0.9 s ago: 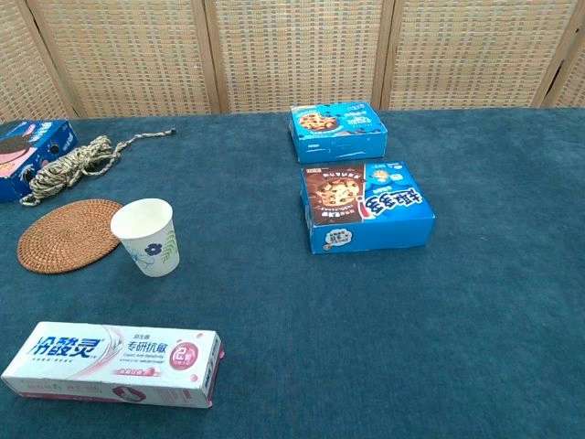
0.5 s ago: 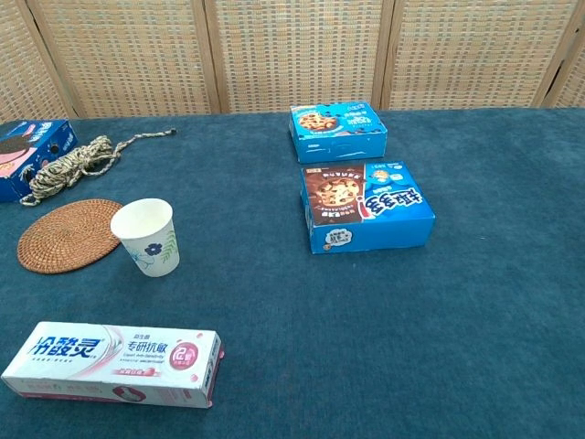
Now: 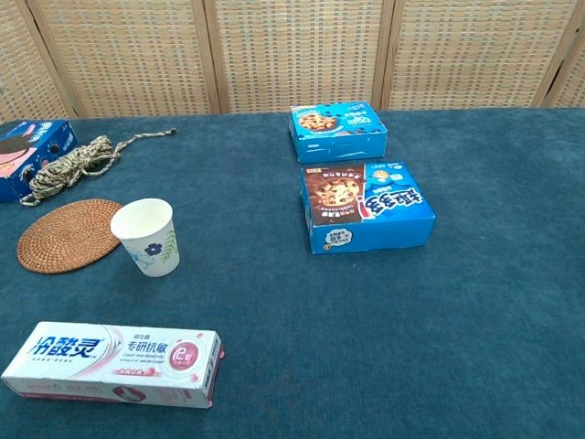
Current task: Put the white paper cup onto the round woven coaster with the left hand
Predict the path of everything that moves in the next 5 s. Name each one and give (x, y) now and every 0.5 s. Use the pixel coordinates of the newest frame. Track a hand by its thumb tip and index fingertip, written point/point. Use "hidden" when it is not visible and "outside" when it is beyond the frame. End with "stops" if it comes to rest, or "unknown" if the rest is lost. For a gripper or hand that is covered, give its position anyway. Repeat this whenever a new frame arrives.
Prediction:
white paper cup: (147, 237) (147, 237) (147, 237) (143, 239) (121, 209) (66, 194) (38, 212) (46, 201) (45, 207) stops
left robot hand: outside (90, 238)/(164, 146) (114, 252)/(186, 166) (129, 261)/(181, 204) (113, 231)/(154, 179) (60, 213)/(93, 166) (31, 228)/(63, 185) (44, 216)/(74, 165) (37, 209)/(75, 132) (0, 171)/(32, 86) outside

